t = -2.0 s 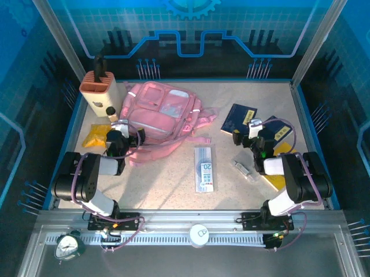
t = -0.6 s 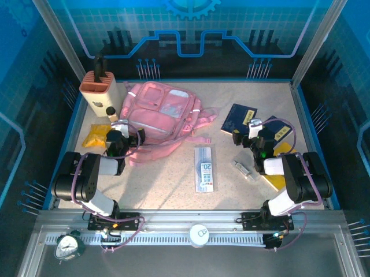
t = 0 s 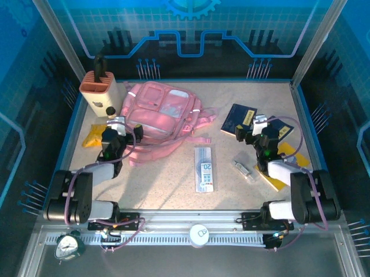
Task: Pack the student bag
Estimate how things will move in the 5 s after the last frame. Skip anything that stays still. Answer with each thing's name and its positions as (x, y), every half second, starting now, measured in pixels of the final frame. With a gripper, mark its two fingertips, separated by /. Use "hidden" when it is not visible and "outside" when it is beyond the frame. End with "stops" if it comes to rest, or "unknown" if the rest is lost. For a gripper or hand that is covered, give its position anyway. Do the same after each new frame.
pink backpack: (160, 120) (160, 120) (160, 120) (160, 120) (160, 120) (160, 120) (159, 121) (158, 121) (161, 119) (169, 115) (173, 114)
robot's left gripper: (118, 125)/(138, 125) (113, 126)/(132, 120) (127, 140)/(140, 128) (158, 158)/(172, 146) (175, 156)/(185, 140) (167, 159)/(174, 140) (149, 166)/(157, 148) (148, 162)/(160, 146) (154, 158)/(168, 144) (149, 146)/(163, 134) (144, 134)/(159, 126)
robot's right gripper: (240, 126)/(260, 124) (255, 121)/(273, 128) (236, 128)/(253, 135) (210, 134)/(226, 140) (204, 133)/(221, 137) (205, 132)/(221, 137) (197, 130)/(212, 134) (189, 126)/(199, 130) (191, 123)/(192, 124) (199, 125)/(199, 125) (197, 130)/(198, 130)

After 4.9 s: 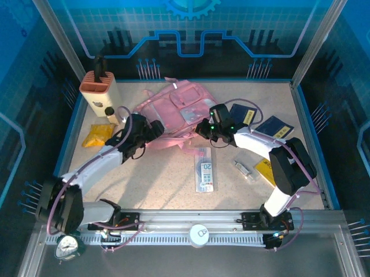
pink backpack: (173, 114) (172, 114) (172, 114) (172, 114) (172, 114) (173, 113) (173, 113) (169, 115) (168, 119) stops
robot's left gripper: (144, 136)/(159, 127) (169, 148)/(184, 147) (186, 146)/(199, 148) (188, 142)/(197, 143) (190, 138)/(191, 138) (187, 137)/(187, 137) (176, 143)/(177, 143) (186, 144)/(187, 144) (190, 145)/(190, 145) (191, 147)/(192, 147) (187, 149)/(187, 149)
robot's right gripper: (196, 130)/(197, 131) (198, 130)/(198, 131) (197, 130)/(197, 130) (197, 130)/(197, 130) (196, 128)/(197, 129) (197, 127)/(197, 127) (199, 124)/(199, 124) (197, 113)/(201, 115) (200, 123)/(208, 129) (193, 131)/(197, 135) (195, 129)/(196, 130)

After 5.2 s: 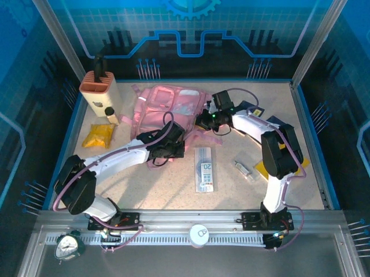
robot's left gripper: (180, 151)/(180, 151) (187, 151)/(187, 151) (188, 151)/(188, 151) (189, 151)/(189, 151) (189, 151)/(189, 151) (171, 154)/(171, 154) (178, 150)/(178, 150) (184, 149)/(184, 149) (184, 150)/(184, 150) (169, 153)/(169, 153) (172, 151)/(172, 151)
robot's right gripper: (196, 125)/(197, 125) (198, 120)/(203, 123) (198, 134)/(207, 141) (193, 133)/(200, 140) (196, 134)/(196, 135) (199, 123)/(200, 123) (198, 123)/(206, 128) (193, 136)/(202, 143) (199, 138)/(199, 138) (203, 129)/(204, 129) (197, 130)/(208, 135)

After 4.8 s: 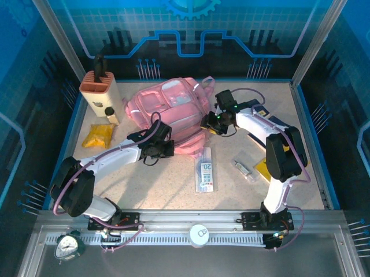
pink backpack: (171, 114) (172, 114) (172, 114) (171, 114) (169, 115) (167, 117) (169, 124) (168, 127) stops
robot's left gripper: (171, 152)/(171, 152) (173, 151)/(173, 151) (174, 151)/(174, 151) (172, 152)/(172, 152) (149, 146)/(149, 146) (136, 140)/(136, 140) (133, 135)/(133, 135) (130, 142)/(140, 137) (156, 151)/(166, 147) (182, 153)/(193, 151) (194, 153)/(205, 151)
robot's right gripper: (202, 127)/(210, 131) (187, 139)/(199, 143) (181, 143)/(190, 146) (186, 145)/(187, 145) (188, 143)/(188, 144) (184, 146)/(184, 146) (165, 155)/(171, 156) (173, 147)/(192, 145) (217, 131)/(236, 134) (247, 146)/(264, 158) (248, 155)/(262, 169)

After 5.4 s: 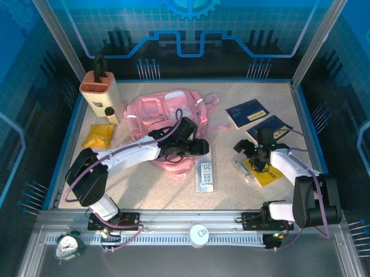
yellow book: (269, 164) (257, 165) (257, 165) (254, 162) (251, 159) (248, 158) (247, 158) stops
dark blue book: (247, 114) (247, 114) (247, 114) (247, 112) (246, 109) (246, 109) (246, 109) (246, 107) stops
dark blue book: (269, 132) (268, 130) (268, 130) (266, 129) (265, 127) (265, 127) (265, 127) (262, 126) (259, 124) stops
small clear stationery case: (243, 171) (232, 172) (231, 172) (229, 174) (226, 176) (225, 178) stops
robot's left gripper: (194, 151)/(206, 150) (189, 148)/(201, 146) (220, 150)/(230, 150) (234, 155)/(242, 155) (229, 161)/(236, 161) (216, 156)/(225, 156) (224, 146)/(234, 147) (223, 151)/(232, 152) (222, 159)/(230, 161) stops
robot's right gripper: (237, 151)/(250, 165) (227, 154)/(242, 167) (252, 152)/(265, 168) (256, 153)/(266, 170) (245, 151)/(257, 166) (243, 152)/(257, 166) (245, 160)/(257, 174) (244, 160)/(254, 173) (247, 155)/(258, 168) (244, 164)/(254, 176) (245, 162)/(254, 173)

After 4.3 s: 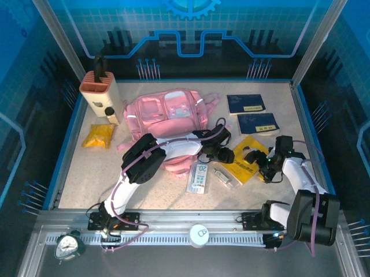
yellow book: (245, 159) (245, 159) (246, 159) (246, 159) (247, 159) (247, 159) (244, 152) (227, 145) (219, 140) stops
robot's left gripper: (222, 159)/(231, 161) (222, 161)/(231, 162) (222, 161)/(231, 162) (222, 161)/(231, 162) (224, 161)/(233, 162) (217, 151)/(229, 149) (209, 148)/(222, 141) (207, 146)/(218, 134) (205, 142)/(212, 132) (205, 135)/(207, 132) (205, 132)/(206, 131)
robot's right gripper: (246, 161)/(257, 174) (244, 163)/(253, 175) (247, 162)/(254, 171) (250, 163)/(253, 168) (253, 166)/(253, 166) (256, 160)/(256, 160) (252, 148)/(253, 148) (234, 142)/(234, 142) (228, 136)/(228, 137) (231, 138)/(231, 138) (231, 138)/(233, 141)

